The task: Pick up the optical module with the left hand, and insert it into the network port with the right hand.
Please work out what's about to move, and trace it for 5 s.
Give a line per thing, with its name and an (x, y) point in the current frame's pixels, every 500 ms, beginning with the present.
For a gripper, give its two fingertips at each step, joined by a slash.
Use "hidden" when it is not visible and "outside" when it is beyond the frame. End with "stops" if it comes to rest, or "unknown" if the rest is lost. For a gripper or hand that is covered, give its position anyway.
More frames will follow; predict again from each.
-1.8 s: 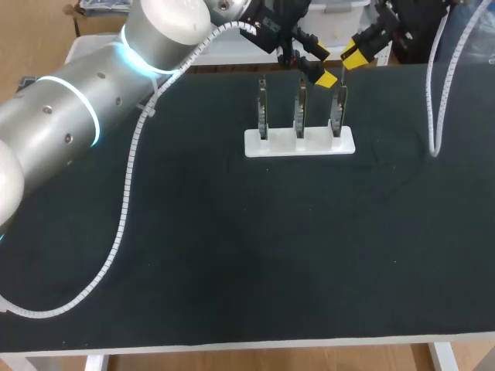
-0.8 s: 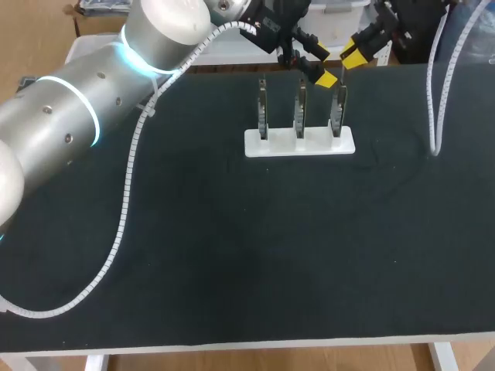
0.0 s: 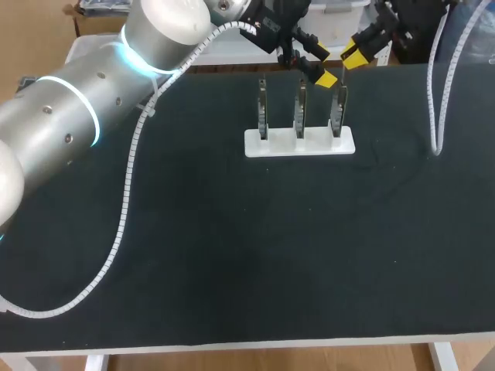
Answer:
right gripper: (343, 57)/(346, 66) (342, 57)/(345, 66) (342, 57)/(345, 66) (343, 58)/(346, 66) (343, 60)/(346, 69) (343, 61)/(347, 71) (343, 58)/(351, 74) (344, 51)/(357, 77) (352, 47)/(366, 74) (358, 48)/(370, 72) (360, 53)/(366, 65)

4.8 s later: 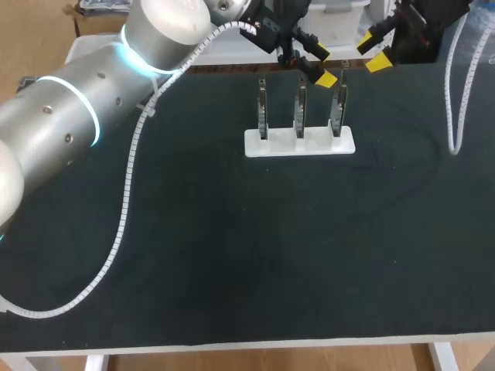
small metal optical module: (343, 75) (343, 75) (343, 75) (343, 75) (343, 76) (342, 81) (342, 85) (342, 88) stops
right gripper: (360, 51)/(368, 69) (360, 56)/(363, 60) (353, 50)/(355, 54) (345, 48)/(347, 52) (341, 52)/(344, 56) (338, 57)/(341, 61) (337, 63)/(340, 68) (337, 66)/(340, 71) (337, 69)/(340, 73) (337, 71)/(340, 75) (338, 73)/(341, 77)

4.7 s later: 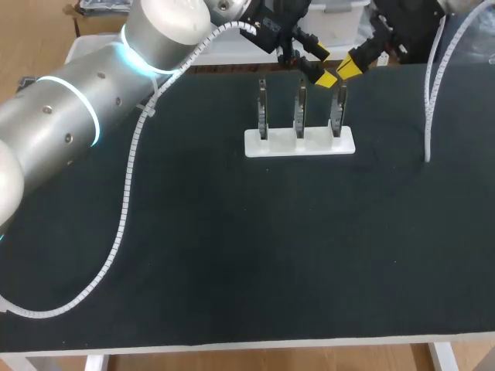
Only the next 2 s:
right gripper: (337, 72)/(340, 76) (338, 74)/(341, 78) (338, 75)/(341, 79) (340, 68)/(343, 72) (341, 61)/(344, 65)

